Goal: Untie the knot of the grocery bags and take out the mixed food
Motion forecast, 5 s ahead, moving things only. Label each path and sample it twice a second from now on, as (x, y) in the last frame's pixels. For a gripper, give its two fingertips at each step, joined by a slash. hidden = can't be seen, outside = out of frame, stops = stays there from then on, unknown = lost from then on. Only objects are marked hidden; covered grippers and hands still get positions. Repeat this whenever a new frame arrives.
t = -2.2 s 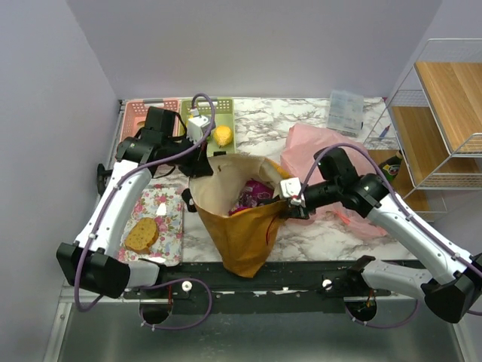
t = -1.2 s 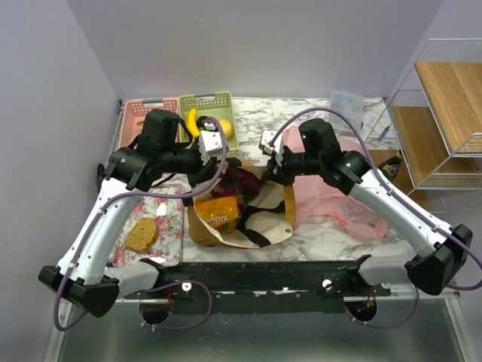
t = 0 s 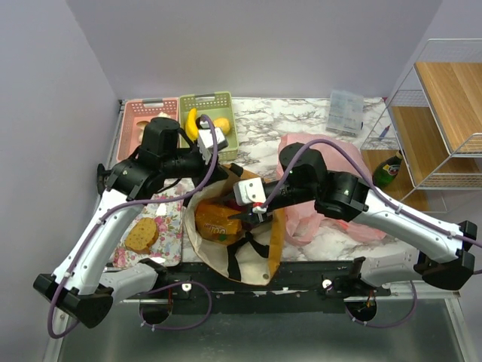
brown canvas tote bag: (236, 223) (237, 207) (238, 208) (239, 209) (238, 208) (233, 202) (232, 201) (224, 201) (222, 196) stops
orange snack bag: (218, 222) (218, 216) (221, 210) (224, 204) (232, 189) (246, 162) (246, 166) (240, 165) (238, 159) (240, 160) (243, 164)
purple snack bag: (235, 202) (235, 189) (235, 192) (235, 195) (234, 199) (231, 204) (230, 204) (232, 198) (232, 193) stops
robot's left gripper: (228, 173)/(228, 174) (222, 159)/(222, 159) (223, 164)/(223, 165) (220, 164)/(221, 164) (217, 159)/(218, 160) (211, 151)/(222, 166) (208, 154)/(219, 187) (226, 168)/(228, 175) (221, 161)/(222, 163) (225, 162)/(227, 165) (227, 166)/(228, 168)
robot's right gripper: (228, 216)/(224, 199) (233, 233)/(228, 209) (226, 238)/(224, 209) (227, 215)/(227, 214) (242, 178)/(242, 178) (258, 156)/(258, 156) (256, 162)/(257, 161) (249, 165)/(250, 155) (238, 150)/(246, 115) (233, 151)/(237, 133) (236, 157)/(237, 142)

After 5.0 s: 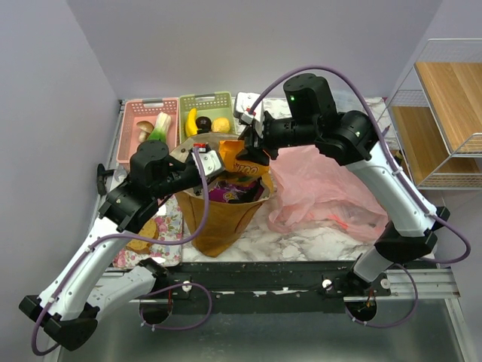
orange snack bag: (243, 164) (245, 162) (256, 112) (324, 69) (392, 37) (441, 35) (468, 45) (458, 60) (461, 64) (465, 54) (465, 54)
purple snack bag: (235, 193) (235, 193) (239, 186) (237, 184) (236, 181) (236, 181) (236, 181) (234, 181) (233, 179) (229, 181) (228, 184)
robot's left gripper: (227, 166)/(228, 168) (218, 145)/(235, 175) (217, 159)/(233, 185) (219, 163)/(234, 188) (220, 164)/(235, 188) (222, 164)/(236, 188) (223, 163)/(237, 187) (223, 162)/(237, 186) (226, 164)/(237, 188) (243, 205)/(241, 228) (243, 207)/(241, 235)
robot's right gripper: (236, 157)/(237, 142) (249, 135)/(249, 134) (273, 77)/(273, 77) (334, 16)/(334, 15) outside outside outside outside (447, 21)/outside (287, 99)/(302, 80) (214, 148)/(223, 127)

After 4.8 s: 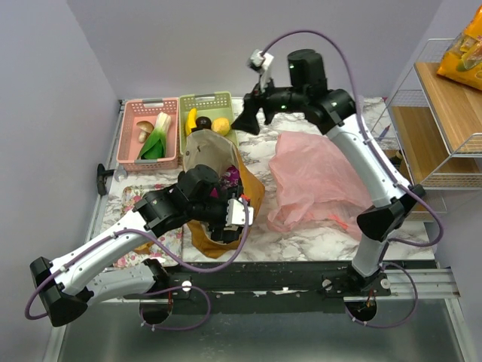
brown canvas tote bag: (222, 195) (223, 195) (223, 195) (225, 196) (227, 199) (233, 208) (232, 212) (232, 211) (229, 207) (226, 203) (223, 202)
purple snack bag: (227, 183) (230, 186) (231, 188) (229, 187) (237, 190) (249, 201) (246, 202) (244, 205) (243, 200) (241, 184) (239, 173)
robot's left gripper: (244, 207)/(241, 235) (236, 204)/(237, 233) (224, 194)/(227, 218) (235, 213)/(232, 238) (232, 202)/(233, 227) (233, 216)/(231, 237) (237, 191)/(243, 218) (236, 214)/(236, 215) (228, 188)/(228, 189) (226, 172)/(226, 172) (232, 161)/(232, 161)
robot's right gripper: (231, 127)/(242, 107) (226, 161)/(230, 153) (242, 165)/(243, 163) (225, 147)/(240, 122) (237, 155)/(237, 154) (254, 180)/(255, 179) (258, 184)/(259, 183) (258, 183)/(258, 182) (249, 173)/(255, 160) (254, 166)/(266, 134) (248, 193)/(244, 155)

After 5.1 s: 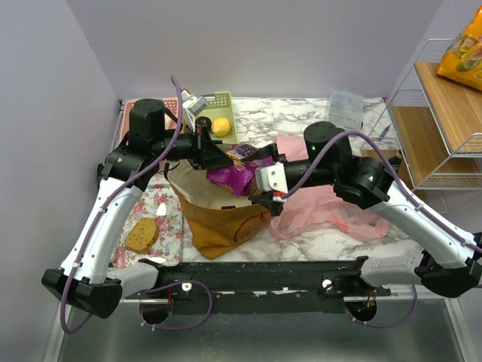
purple snack bag: (239, 170) (238, 170) (244, 179) (244, 187) (240, 194) (238, 192) (237, 175) (238, 172) (237, 152) (323, 51) (437, 38)
robot's left gripper: (233, 159)/(233, 159) (233, 160)/(233, 160) (203, 128)/(214, 164) (218, 155)/(217, 191) (219, 187)/(219, 188) (221, 180)/(221, 181) (219, 165)/(219, 165) (220, 160)/(221, 161) (186, 136)/(206, 154) (207, 155)/(221, 174) (212, 163)/(225, 182)
robot's right gripper: (248, 197)/(241, 161) (242, 174)/(242, 173) (242, 173)/(243, 173) (240, 182)/(239, 181) (242, 194)/(240, 178) (238, 195)/(235, 156) (239, 194)/(240, 155) (234, 171)/(236, 158) (242, 147)/(242, 145) (335, 40)/(337, 40) (480, 24)/(480, 25)

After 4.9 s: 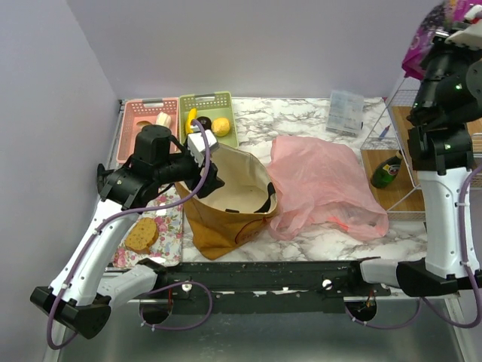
brown canvas tote bag: (227, 201) (227, 201) (227, 200) (227, 199) (228, 198) (229, 198) (230, 198) (234, 199) (237, 203) (233, 214) (233, 214)
purple snack bag: (437, 38) hidden hidden hidden hidden (468, 115) stops
robot's left gripper: (212, 163)/(224, 182) (213, 161)/(226, 180) (216, 158)/(228, 176) (218, 161)/(228, 182) (221, 213)/(218, 235) (221, 219)/(217, 241) (186, 163)/(204, 185) (197, 173)/(198, 174) (211, 214)/(211, 215) (201, 190)/(201, 190) (200, 190)/(200, 191)
robot's right gripper: (455, 23)/(457, 23) outside outside (439, 29)/outside (308, 83)/(324, 70) (225, 147)/(235, 128) (243, 152)/(243, 151) (244, 152)/(244, 151) (255, 181)/(255, 180) (280, 140)/(300, 122) (312, 168)/(337, 163)

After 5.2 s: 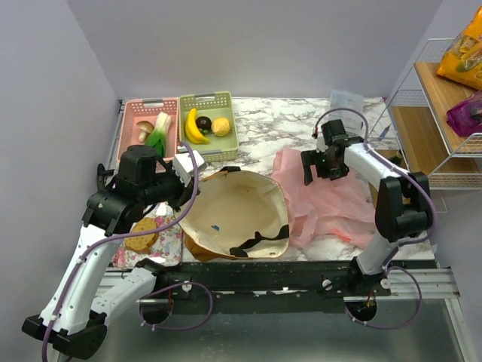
brown canvas tote bag: (234, 214) (231, 212) (231, 209) (234, 212) (234, 205) (231, 198) (228, 194) (228, 194) (230, 190) stops
pink plastic bag: (326, 198) (322, 194) (303, 148) (264, 156) (245, 174) (236, 176) (229, 169) (228, 171) (237, 187) (234, 187) (232, 187)
robot's left gripper: (200, 190)/(200, 191) (201, 189)/(202, 190) (205, 185)/(206, 186) (210, 172)/(211, 173) (206, 170)/(206, 170) (206, 169)/(207, 169) (208, 165)/(209, 165) (208, 165)/(208, 166) (208, 163)/(209, 163) stops
robot's right gripper: (306, 183)/(330, 180) (310, 181)/(311, 180) (314, 117)/(314, 116) (263, 169)/(263, 168) (244, 202)/(244, 202) (256, 223)/(250, 201) (249, 218)/(240, 186) (220, 163)/(228, 116) (234, 210)/(233, 199) (220, 208)/(218, 177) (231, 186)/(234, 167)

